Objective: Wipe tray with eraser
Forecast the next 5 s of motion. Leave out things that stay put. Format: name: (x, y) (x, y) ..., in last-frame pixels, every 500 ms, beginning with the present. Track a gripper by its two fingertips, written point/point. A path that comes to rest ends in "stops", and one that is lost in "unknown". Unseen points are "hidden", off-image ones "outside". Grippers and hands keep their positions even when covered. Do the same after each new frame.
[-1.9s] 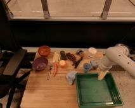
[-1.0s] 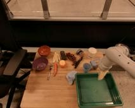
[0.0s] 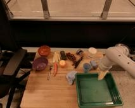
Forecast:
robot's right gripper: (99, 79)/(94, 65) (97, 76)/(92, 62) (83, 65)/(80, 53) (80, 64)/(77, 51) (77, 61)/(76, 49) (68, 59)/(68, 47) (64, 58)/(65, 47) (63, 60)/(64, 50) (63, 59)/(64, 49) (63, 58)/(65, 48) (63, 58)/(66, 48)

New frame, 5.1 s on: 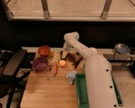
black eraser: (63, 55) (63, 55) (63, 55) (62, 54) (62, 53) (62, 52) (62, 50) (63, 50) (65, 51) (68, 52) (73, 54)
peeled toy banana: (56, 57) (56, 57) (56, 57) (56, 57) (56, 58) (56, 58) (58, 58) (59, 59) (60, 59) (61, 59) (61, 59)
robot's right gripper: (63, 58)/(66, 49) (63, 60)/(66, 52) (62, 62)/(64, 53) (61, 61)/(63, 55) (62, 58)/(62, 56) (63, 54)/(63, 53) (64, 52)/(65, 51) (65, 53)/(66, 49) (66, 56)/(68, 48) (69, 54)/(70, 51) (74, 54)/(74, 53)

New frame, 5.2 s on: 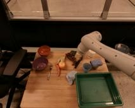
black eraser: (76, 54) (80, 62) (84, 72) (87, 77) (88, 78) (94, 84) (99, 87) (97, 86) (95, 85) (97, 89) (101, 90)
robot's right gripper: (77, 55)/(77, 54) (82, 63)/(82, 62) (86, 73)/(86, 72) (88, 78)/(89, 77) (89, 78)/(89, 77) (95, 85)/(96, 84) (101, 88)/(101, 87) (102, 84)/(103, 84) (97, 84)/(98, 84) (98, 90)/(98, 89) (104, 92)/(105, 91)

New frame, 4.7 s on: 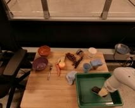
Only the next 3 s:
black eraser: (99, 92) (103, 89) (98, 87) (101, 93) (101, 95) (97, 91) (94, 88)
robot's right gripper: (101, 92)/(102, 92) (104, 89)/(104, 89) (99, 88)/(99, 87) (99, 95)/(99, 95) (107, 94)/(107, 93) (101, 89)/(102, 88) (95, 92)/(95, 92)

